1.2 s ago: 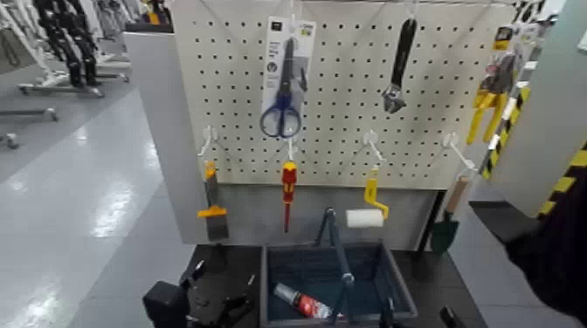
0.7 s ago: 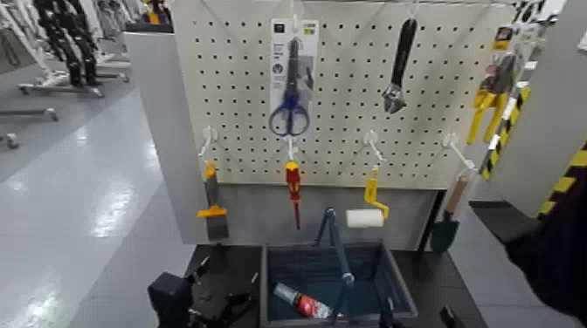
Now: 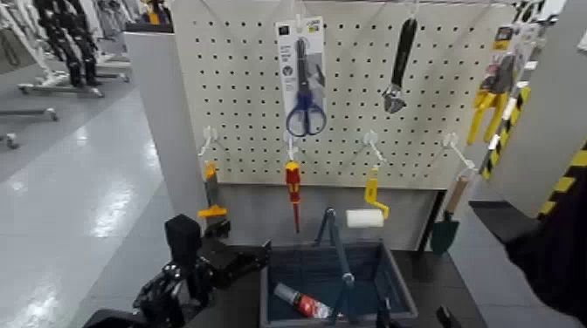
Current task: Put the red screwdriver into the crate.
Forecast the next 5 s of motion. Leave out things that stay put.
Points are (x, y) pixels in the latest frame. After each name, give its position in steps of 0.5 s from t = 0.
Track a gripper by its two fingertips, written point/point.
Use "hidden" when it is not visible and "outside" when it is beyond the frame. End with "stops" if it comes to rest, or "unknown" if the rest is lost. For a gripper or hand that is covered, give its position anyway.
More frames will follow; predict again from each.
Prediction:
red screwdriver: (293, 191) (289, 190) (288, 190) (293, 191) (289, 191) (291, 192) (291, 194) (290, 196) (288, 208) (291, 236) (299, 276)
robot's left gripper: (229, 227)/(269, 247) (244, 205)/(280, 228) (260, 188)/(292, 213) (269, 177)/(298, 202) (283, 173)/(306, 193) (298, 180)/(305, 186) (298, 179)/(304, 183) (296, 180)/(302, 184) (292, 191)/(298, 195) (301, 222)/(307, 224) (307, 248)/(316, 249)

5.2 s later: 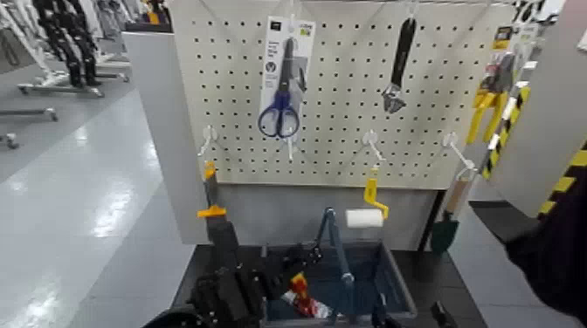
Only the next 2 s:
red screwdriver: (302, 292) (295, 301) (291, 308) (292, 312) (293, 314)
robot's left gripper: (302, 249)/(317, 250) (279, 235)/(308, 237) (243, 221)/(281, 230) (211, 240)/(256, 251) (199, 260)/(247, 272)

